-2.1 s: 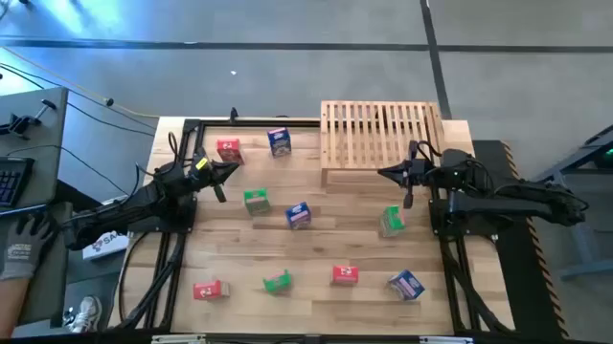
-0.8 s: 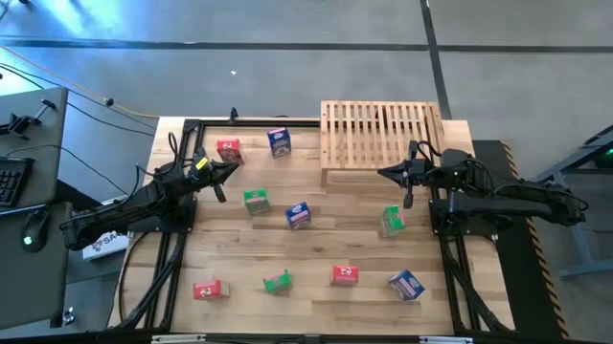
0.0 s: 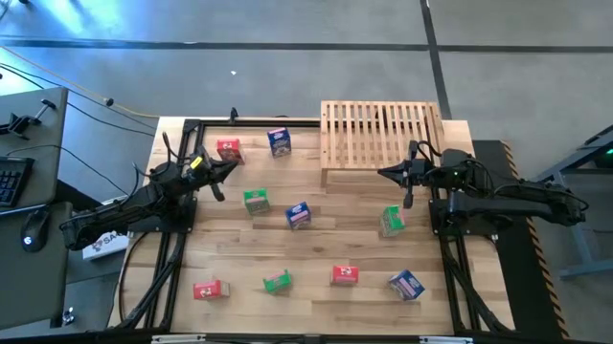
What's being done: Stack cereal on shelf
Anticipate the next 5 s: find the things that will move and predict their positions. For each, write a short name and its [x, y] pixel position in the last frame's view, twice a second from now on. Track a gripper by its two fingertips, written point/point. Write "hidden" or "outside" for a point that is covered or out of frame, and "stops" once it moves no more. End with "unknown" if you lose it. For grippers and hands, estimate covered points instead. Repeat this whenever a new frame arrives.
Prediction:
green cereal box: [257, 202] [257, 202] [257, 202] [257, 202] [257, 202] [257, 202] [257, 202] [270, 190] [294, 169] [318, 148] [327, 140]
robot's left gripper: [239, 163]/[239, 163] [236, 165]/[236, 165] [251, 174]/[251, 174] [259, 183]/[260, 191] [255, 184]/[256, 201] [253, 186]/[256, 203] [249, 195]/[250, 206] [256, 175]/[256, 183] [285, 132]/[286, 141] [312, 136]/[312, 144] [319, 131]/[319, 142]

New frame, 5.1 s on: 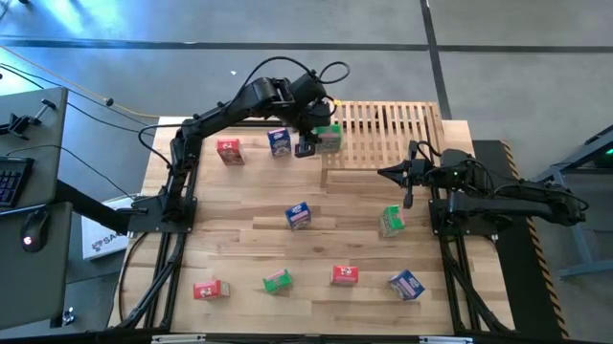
green cereal box: [328, 139] [331, 137] [338, 137] [344, 140] [344, 140] [344, 140] [344, 140] [344, 140] [344, 140] [356, 129] [371, 116]
robot's left gripper: [320, 128]/[320, 141] [329, 123]/[328, 137] [341, 125]/[340, 134] [347, 126]/[346, 139] [347, 124]/[344, 139] [333, 132]/[331, 142] [301, 140]/[301, 147] [296, 144]/[297, 152] stops
robot's right gripper: [378, 171]/[378, 171] [378, 171]/[378, 171] [378, 171]/[378, 171] [378, 171]/[378, 171] [378, 171]/[378, 171] [378, 171]/[378, 171] [378, 164]/[378, 164] [352, 149]/[354, 143] [346, 137]/[352, 116] [345, 139]/[348, 125] [356, 131]/[357, 123]

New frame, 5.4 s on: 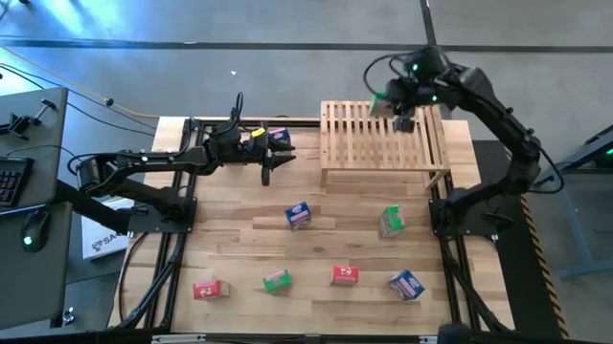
robot's left gripper: [295, 149]/[296, 156] [296, 149]/[296, 156] [295, 152]/[296, 158] [296, 155]/[296, 162] [294, 157]/[294, 159] [290, 157]/[290, 157] [290, 160]/[290, 161] [291, 163]/[291, 163] [291, 161]/[291, 162] stops
robot's right gripper: [388, 105]/[389, 96] [384, 104]/[385, 95] [384, 101]/[386, 89] [385, 97]/[388, 81] [398, 88]/[406, 72] [388, 128]/[388, 127] [366, 172]/[367, 171] [377, 227]/[382, 221] [395, 292]/[411, 281] [403, 295]/[418, 284] [401, 293]/[415, 283]

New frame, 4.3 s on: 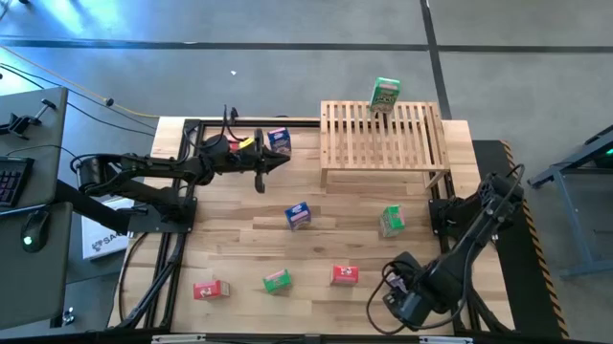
blue cereal box: [406, 285] [406, 285] [405, 284] [400, 283] hidden hidden [370, 124] [400, 119] [415, 115] [417, 114] [420, 111]
robot's right gripper: [402, 295]/[418, 284] [404, 293]/[419, 283] [403, 287]/[421, 275] [398, 293]/[414, 281] [398, 276]/[404, 271] [366, 201]/[368, 192] [384, 125]/[386, 117] [418, 119]/[421, 111] [424, 121]/[427, 110] [420, 112]/[424, 99] [425, 108]/[428, 103]

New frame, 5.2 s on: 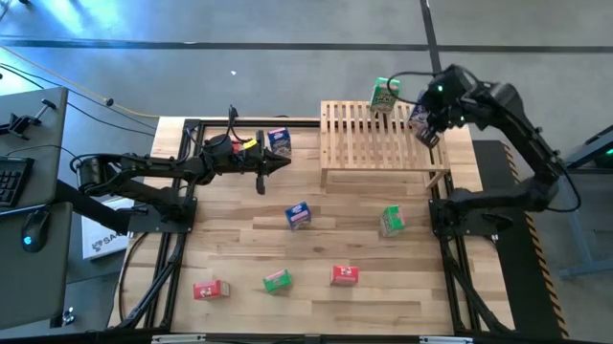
blue cereal box: [421, 110] [424, 108] [426, 107] [426, 106] [425, 106] [423, 104] [419, 101] [414, 97] stops
robot's right gripper: [429, 119]/[430, 118] [416, 131]/[416, 131] [423, 135]/[423, 135] [425, 127]/[425, 127] [436, 130]/[436, 130] [427, 119]/[427, 119] [425, 123]/[425, 123] [423, 113]/[423, 113] [422, 120]/[422, 120] [412, 113]/[412, 113] [414, 113]/[414, 113]

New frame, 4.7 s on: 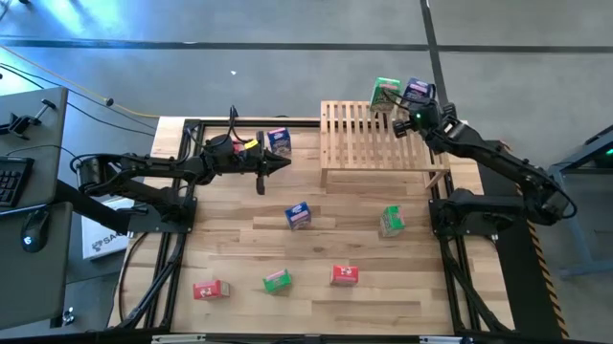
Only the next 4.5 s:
red cereal box: [230, 152] [230, 152] [230, 152] [230, 152] [230, 152] [230, 152] [230, 152] [232, 150] [268, 125] [306, 125]
robot's left gripper: [291, 162]/[291, 162] [291, 162]/[291, 162] [273, 160]/[273, 160] [239, 157]/[241, 167] [231, 141]/[233, 156] [229, 136]/[231, 150] [225, 140]/[227, 155] [226, 146]/[227, 154] [257, 114]/[259, 121] [302, 111]/[303, 119]
robot's right gripper: [415, 111]/[415, 111] [405, 125]/[405, 125] [382, 148]/[382, 148] [369, 176]/[369, 176] [369, 184]/[369, 184] [369, 188]/[369, 188] stops

